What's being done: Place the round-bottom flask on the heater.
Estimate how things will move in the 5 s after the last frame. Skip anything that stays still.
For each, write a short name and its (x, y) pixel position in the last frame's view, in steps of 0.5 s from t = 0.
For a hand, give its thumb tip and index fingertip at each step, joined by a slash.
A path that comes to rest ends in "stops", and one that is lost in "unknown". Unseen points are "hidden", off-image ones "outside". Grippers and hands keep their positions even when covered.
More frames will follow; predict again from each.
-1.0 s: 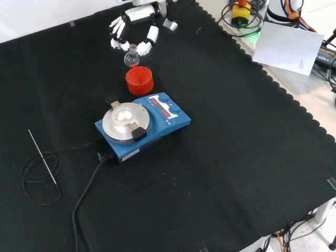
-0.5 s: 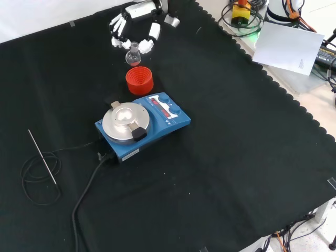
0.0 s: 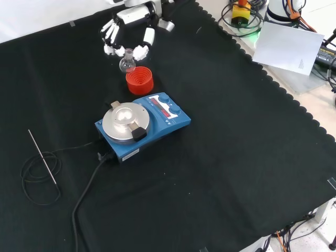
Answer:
clear glass round-bottom flask: (128, 62) (118, 75) (117, 91) (123, 102) (121, 105) (122, 108) (122, 108) (123, 109) stops
five-fingered robot hand: (135, 55)/(123, 53) (125, 68)/(113, 66) (124, 83)/(112, 83) (130, 93)/(118, 94) (128, 97)/(116, 98) (129, 99)/(117, 100) (129, 99)/(117, 101) (129, 101)/(117, 103) stops

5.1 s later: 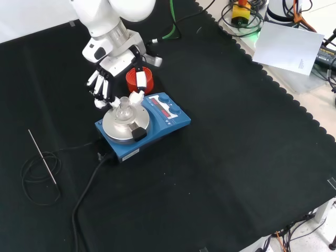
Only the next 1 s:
five-fingered robot hand: (131, 101)/(119, 104) (133, 101)/(108, 109) (136, 95)/(106, 102)

